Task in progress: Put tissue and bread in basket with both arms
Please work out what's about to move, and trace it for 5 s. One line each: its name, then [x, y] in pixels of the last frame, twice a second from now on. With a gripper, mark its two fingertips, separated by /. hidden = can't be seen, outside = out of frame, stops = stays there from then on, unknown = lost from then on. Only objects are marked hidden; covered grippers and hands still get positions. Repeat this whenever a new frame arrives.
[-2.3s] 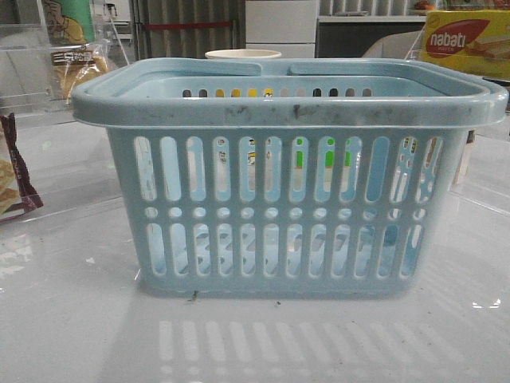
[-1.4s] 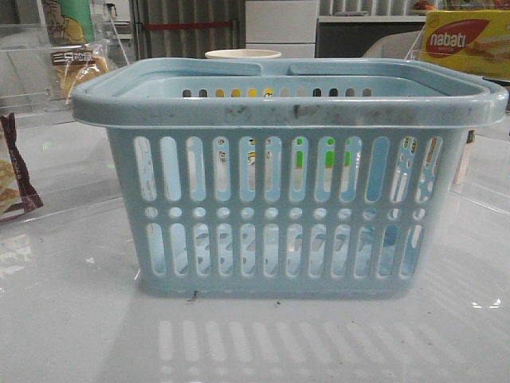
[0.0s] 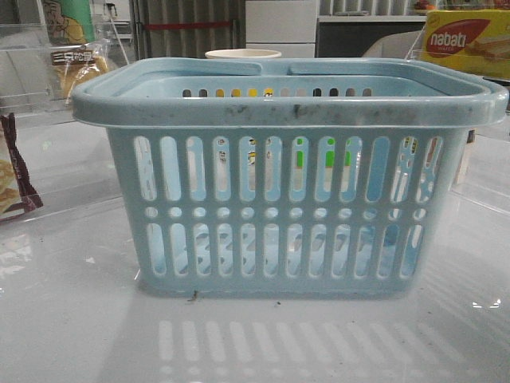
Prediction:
black tissue pack: hidden hidden hidden hidden hidden hidden hidden hidden hidden [345, 64] [352, 125]
right gripper: outside outside outside outside outside [494, 77]/[508, 83] [496, 67]/[508, 75] outside outside [339, 67]/[369, 59] [329, 71]/[376, 59]

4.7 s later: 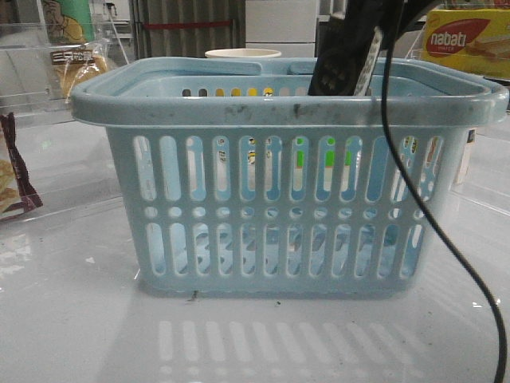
black tissue pack: [345, 64] [358, 168] [347, 209] [345, 217] stops
bread in clear wrapper: [79, 73] [79, 73] [79, 73] [79, 73] [79, 73] [79, 73] [79, 73] [79, 73] [62, 41] [45, 2] hidden
left gripper: outside outside outside outside outside outside [22, 76]/[80, 80] [45, 85]/[82, 86] [35, 41]/[55, 44] outside outside
right gripper: [339, 67]/[369, 59] [322, 74]/[381, 59] outside outside outside outside outside outside outside outside outside

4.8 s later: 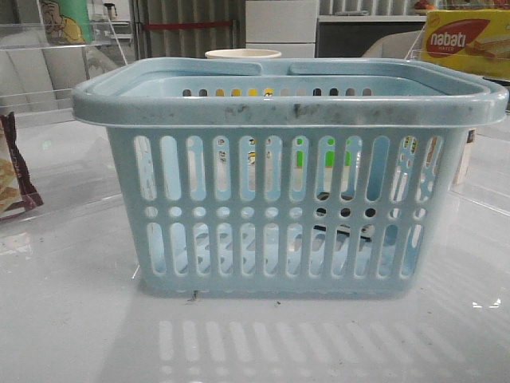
bread in clear wrapper: hidden hidden hidden [262, 140] [260, 176] [258, 204] stops
left gripper: outside outside outside [237, 130]/[255, 130] [226, 91]/[259, 98] [218, 61]/[262, 73] outside outside outside outside outside

